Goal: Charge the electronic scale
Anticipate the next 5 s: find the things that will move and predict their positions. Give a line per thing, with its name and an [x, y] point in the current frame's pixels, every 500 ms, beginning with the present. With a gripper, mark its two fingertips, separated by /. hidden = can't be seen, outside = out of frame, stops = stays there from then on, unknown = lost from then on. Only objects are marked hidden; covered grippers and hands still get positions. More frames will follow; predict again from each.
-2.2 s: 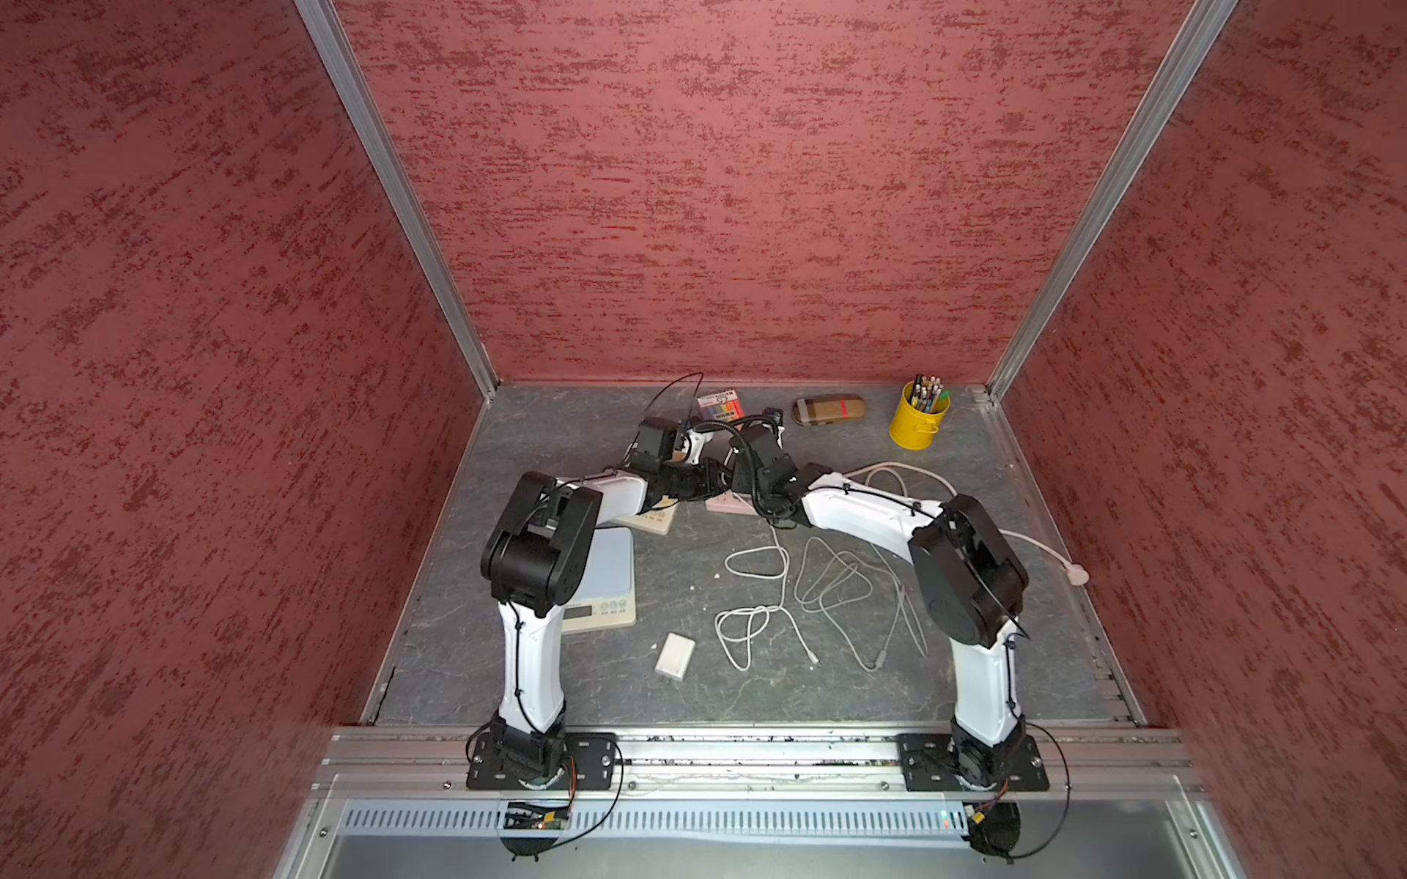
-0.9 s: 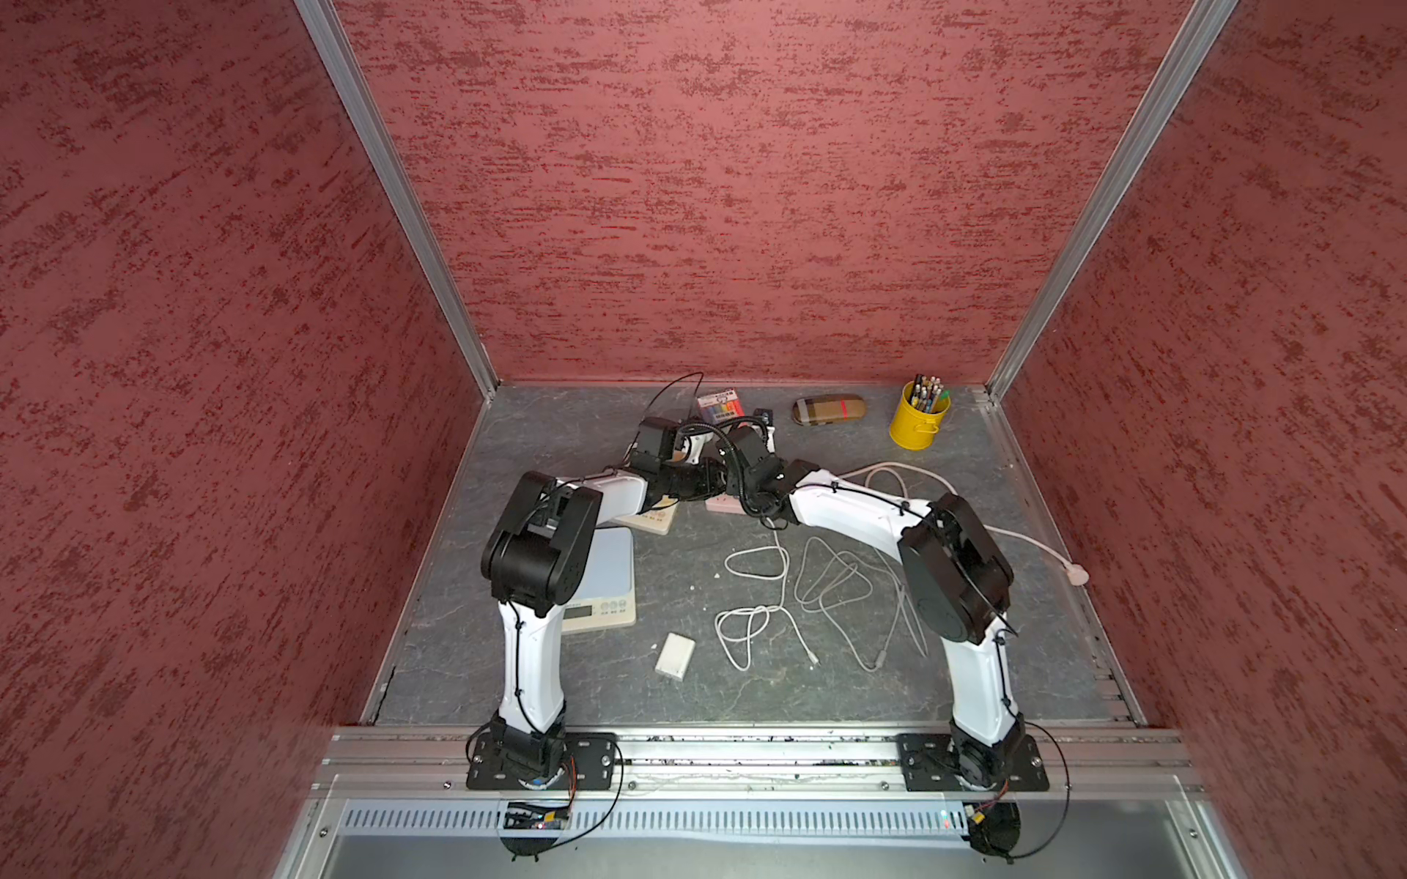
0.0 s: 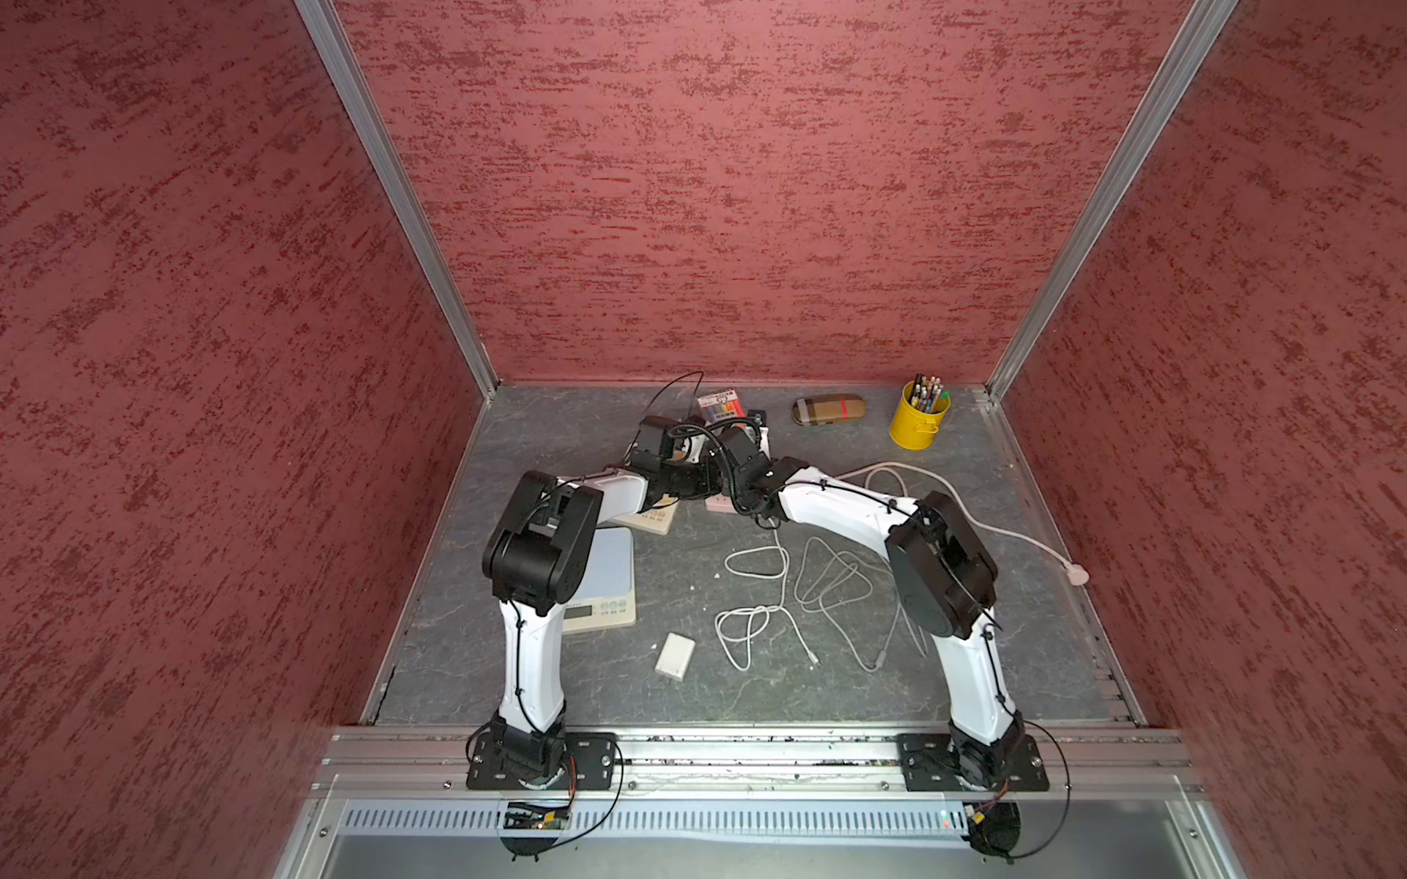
white charging cable: [759, 602] [759, 602] [759, 602] [759, 597] [759, 591] [759, 591] [756, 582] [746, 548] [737, 516] stops
robot's left gripper: [734, 481]/[741, 479] [734, 482]/[740, 480] [733, 491]/[744, 488] [720, 498]/[740, 494] [718, 496]/[741, 498] [769, 581]/[786, 606] [763, 605]/[770, 617] [752, 556]/[754, 558] [739, 495]/[741, 495] stops
robot's right gripper: [749, 474]/[751, 474] [748, 479]/[750, 480] [748, 479]/[750, 479] [739, 473]/[763, 475] [746, 496]/[773, 497] [804, 508]/[831, 513] [830, 528]/[855, 537] [838, 516]/[851, 524] [794, 508]/[806, 517] [760, 475]/[767, 481] [752, 462]/[760, 467]

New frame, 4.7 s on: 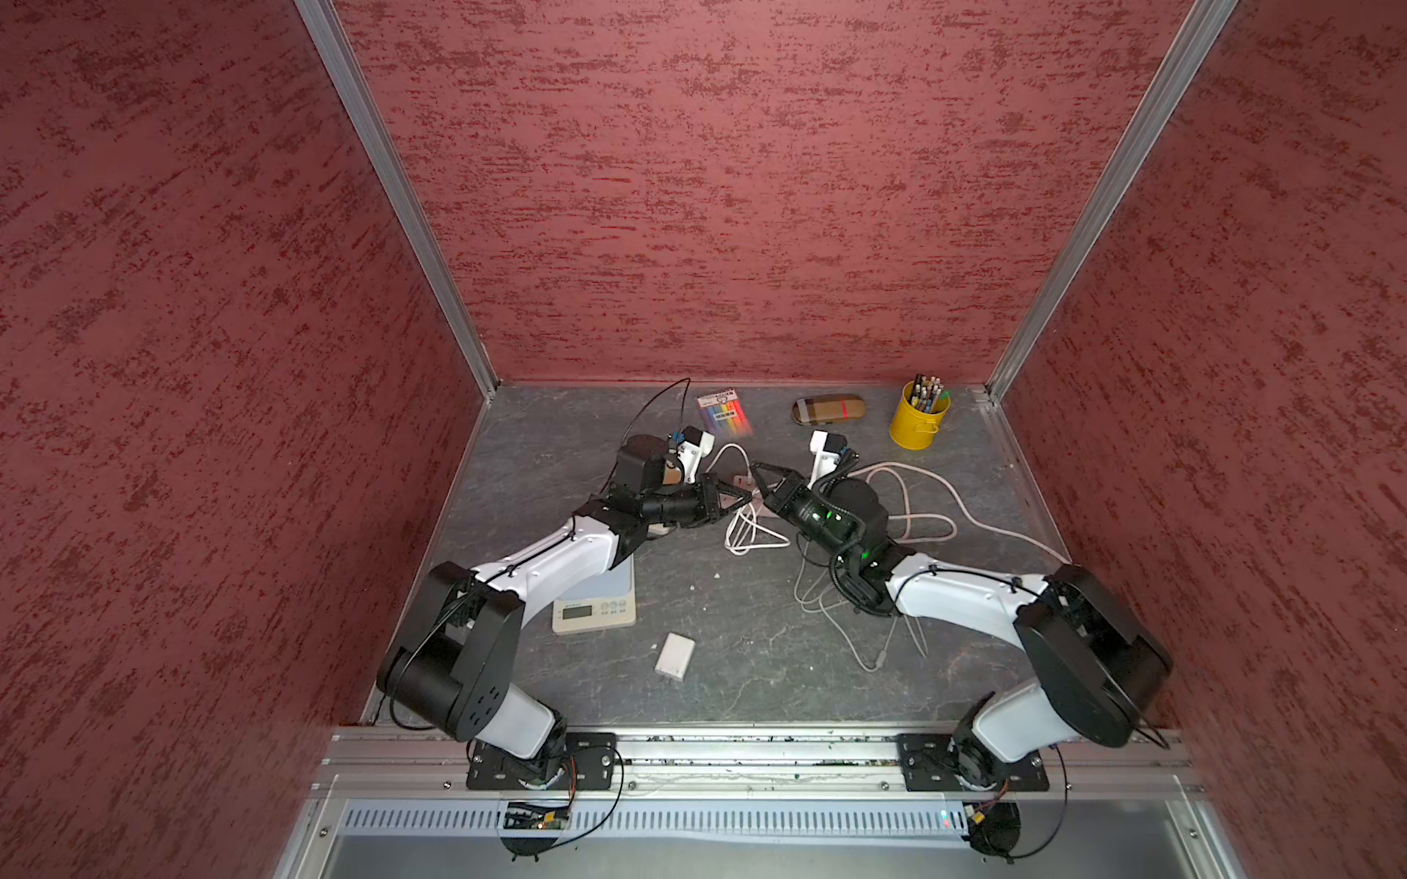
white charging cable: [747, 516] [739, 511] [734, 500] [730, 494] [737, 503] [747, 521] [747, 531] [739, 528] stops
robot's left gripper: [748, 498]/[750, 497] [730, 491]/[731, 491] [720, 471]/[721, 469] [722, 475]/[723, 474] [677, 489]/[696, 481] [725, 475]/[738, 476] [730, 470]/[740, 470] [738, 463]/[739, 463] [715, 459]/[716, 458] [713, 451]/[714, 450] [702, 470]/[713, 460]
robot's right gripper: [752, 465]/[752, 465] [766, 459]/[778, 467] [736, 464]/[746, 472] [728, 451]/[729, 451] [721, 464]/[722, 464] [729, 504]/[729, 504] [723, 509]/[724, 508] [722, 509]/[724, 507] [722, 489]/[741, 477] [708, 468]/[708, 468] [711, 478]/[711, 478]

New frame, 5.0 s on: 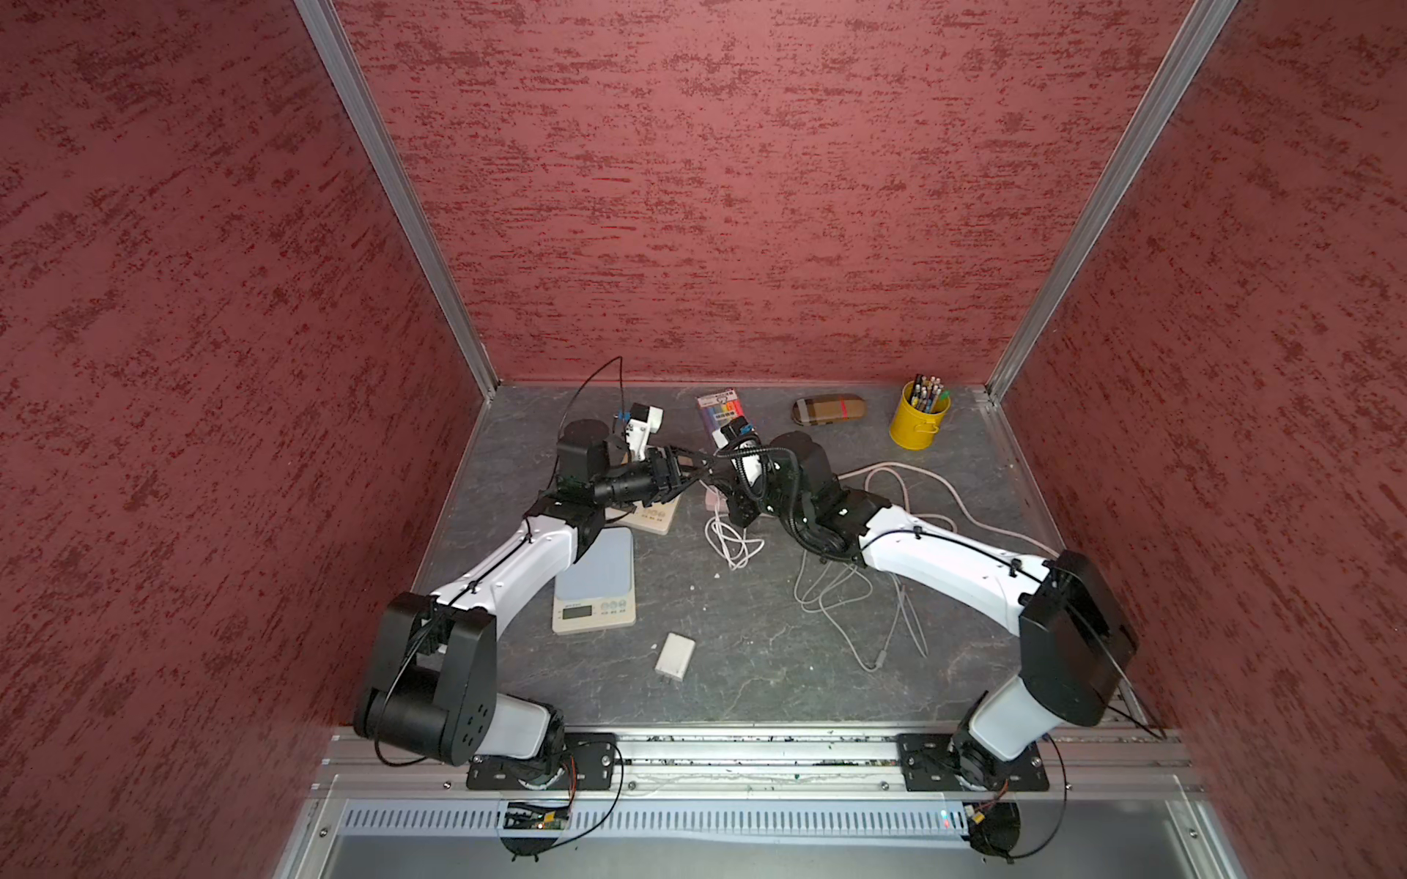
white charging cable: [732, 527] [739, 539] [739, 547] stops
robot's left gripper: [702, 470]/[713, 460] [698, 479]/[705, 471] [707, 485]/[708, 484] [697, 491]/[698, 491] [695, 494]/[696, 493] [681, 492]/[690, 482] [612, 465]/[634, 455] [601, 470]/[624, 465] [601, 485]/[625, 483] [606, 499]/[629, 497] [607, 502]/[630, 501]
robot's right gripper: [711, 478]/[711, 478] [716, 503]/[716, 503] [714, 513]/[714, 513] [705, 515]/[719, 499] [697, 515]/[707, 503] [695, 503]/[695, 503] [686, 531]/[687, 531] stops

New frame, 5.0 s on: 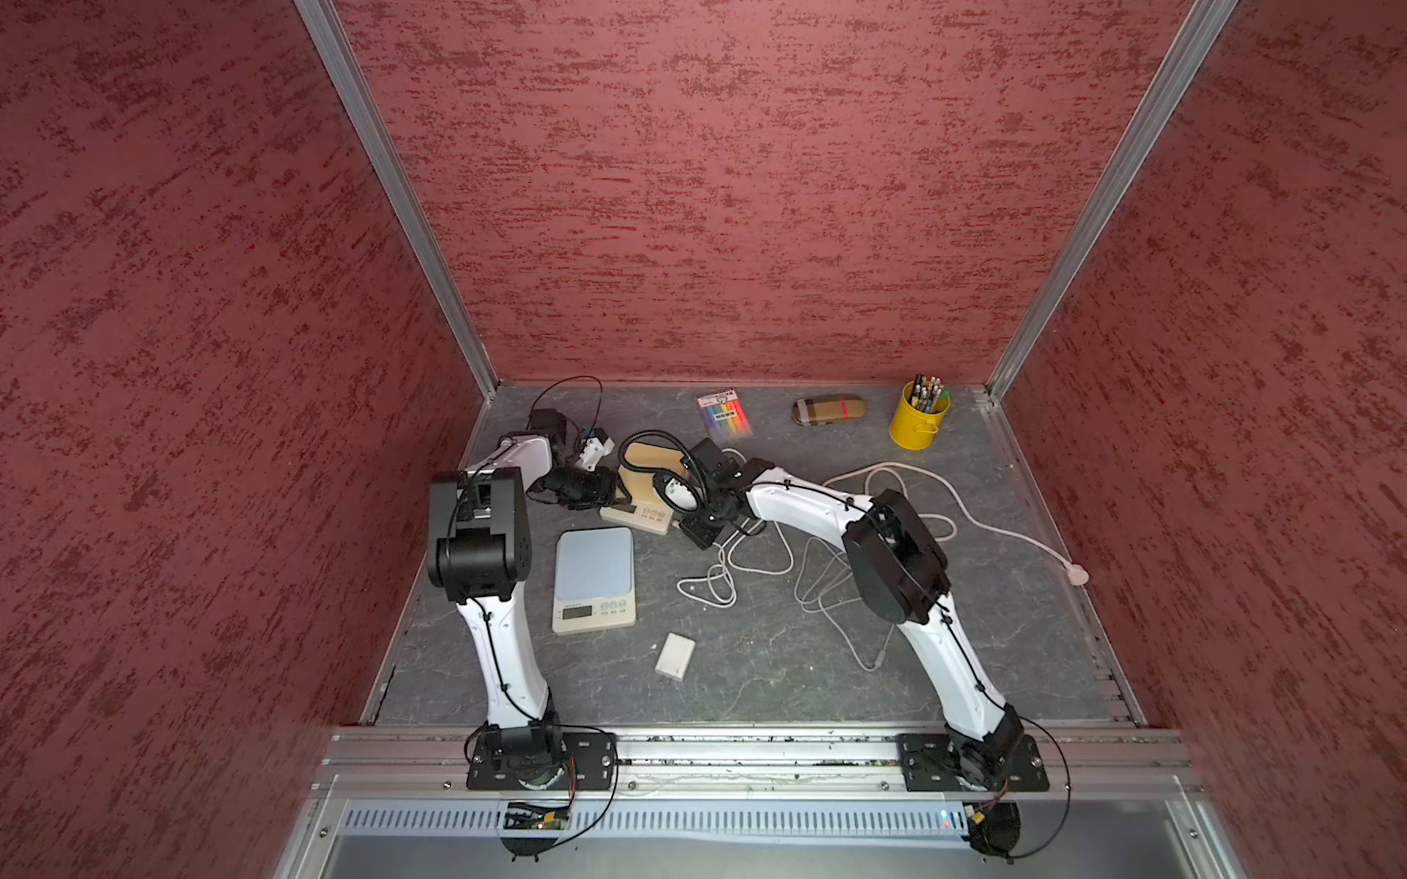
robot's left gripper: [607, 502]/[630, 501] [607, 502]/[630, 500] [608, 502]/[631, 501] [609, 502]/[631, 501] [610, 502]/[631, 502] [617, 500]/[637, 501] [619, 500]/[638, 501] [603, 493]/[628, 489] [586, 481]/[615, 478] [636, 548]/[671, 550] [641, 658]/[684, 665]
robot's right gripper: [688, 531]/[688, 530] [687, 529]/[687, 529] [687, 530]/[687, 530] [685, 529]/[685, 529] [685, 530]/[685, 530] [688, 533]/[688, 533] [689, 532]/[689, 532] [675, 509]/[680, 502] [664, 494]/[679, 477] [716, 502]/[738, 492] [742, 523]/[767, 515]

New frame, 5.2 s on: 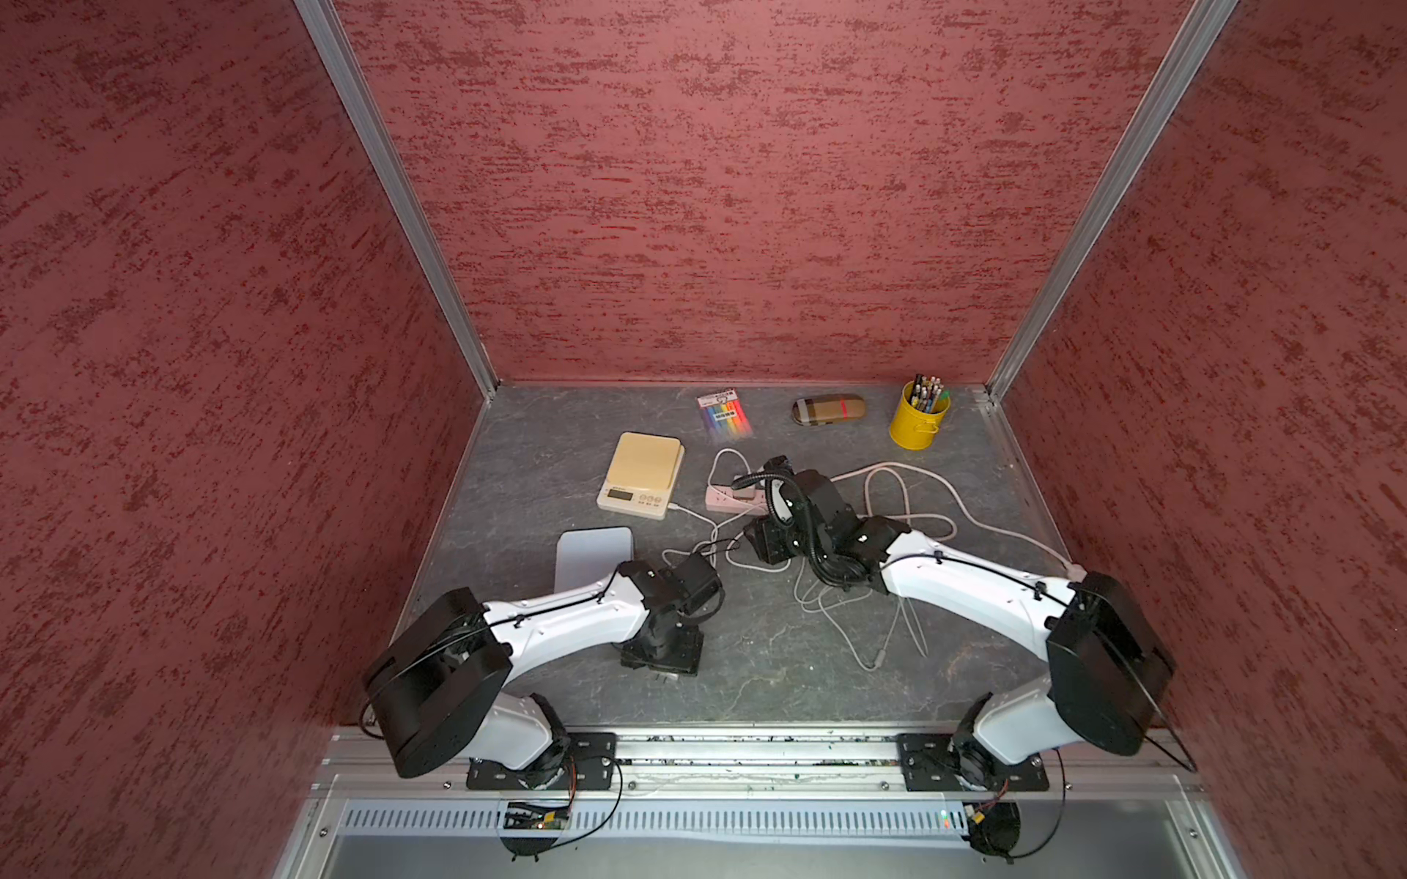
white charger block: [675, 655] hidden hidden [744, 553] [755, 533] [761, 521] [774, 496] [784, 491] stops
robot's left gripper: [648, 662]/[688, 668] [675, 650]/[700, 657] [715, 580]/[737, 589] [736, 558]/[752, 573] [748, 541]/[763, 560] [718, 501]/[741, 527] [716, 511]/[736, 526] [708, 510]/[732, 517] [726, 524]/[750, 531] stops
robot's right gripper: [745, 531]/[769, 523] [744, 523]/[768, 518] [752, 506]/[774, 507] [740, 541]/[757, 547] [738, 540]/[745, 542] [744, 512]/[753, 509] [770, 499]/[777, 488] [781, 503]/[784, 492] stops

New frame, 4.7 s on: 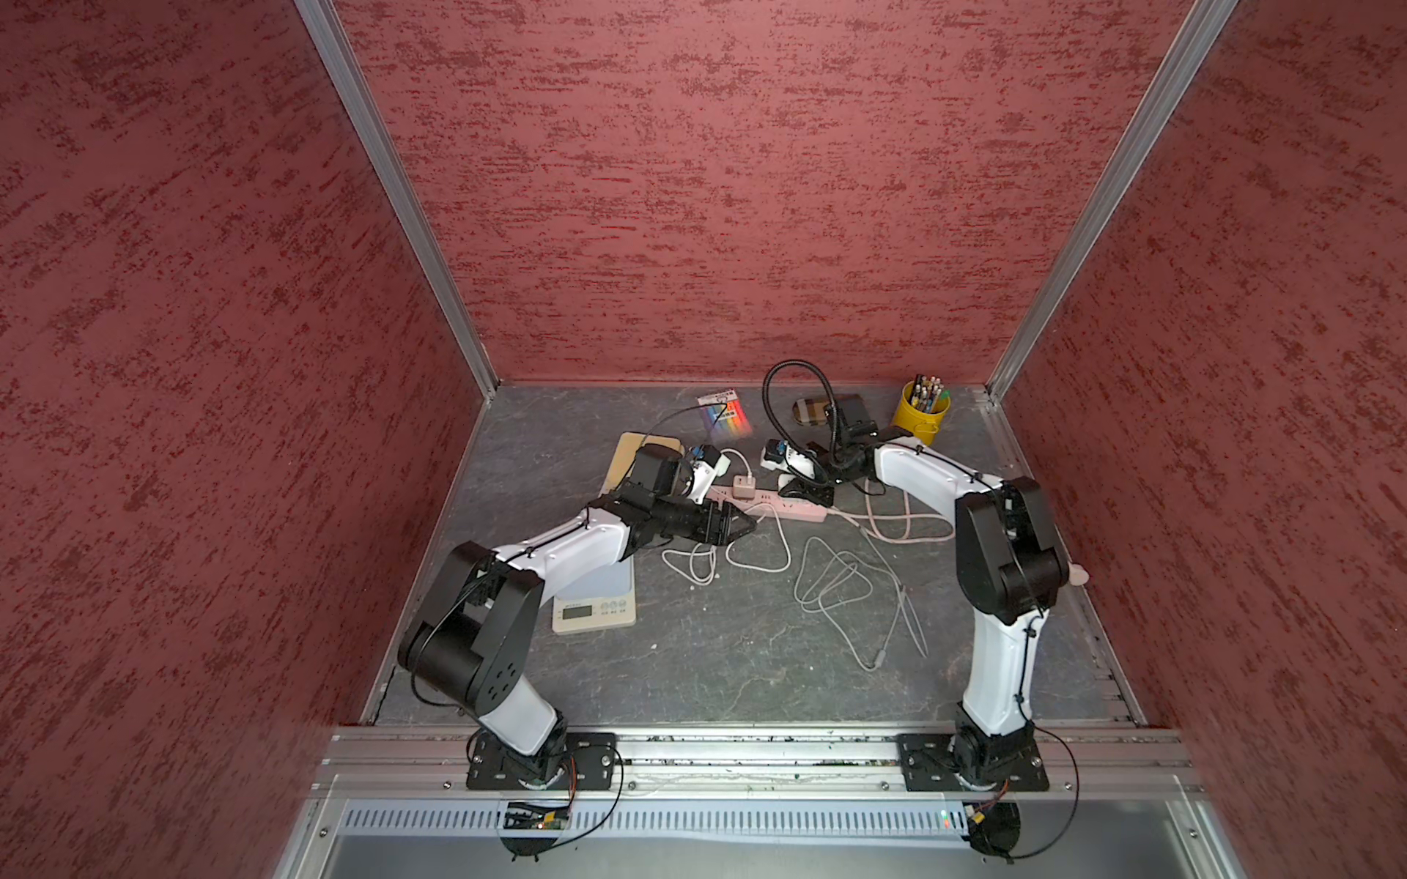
robot's left gripper: [731, 520]/[755, 526] [730, 522]/[754, 528] [730, 523]/[753, 529] [730, 525]/[754, 530] [734, 523]/[758, 529] [733, 524]/[757, 530] [725, 520]/[749, 526] [715, 519]/[740, 527] [798, 567]/[820, 593] [833, 638]/[846, 676] [801, 605]/[824, 628]
robot's right gripper: [781, 493]/[782, 483] [779, 492]/[780, 482] [780, 492]/[781, 482] [782, 492]/[783, 482] [783, 495]/[783, 485] [781, 500]/[782, 490] [791, 518]/[797, 492] [804, 453]/[825, 428] [876, 513]/[905, 522] [898, 555]/[913, 565] [856, 600]/[865, 605]

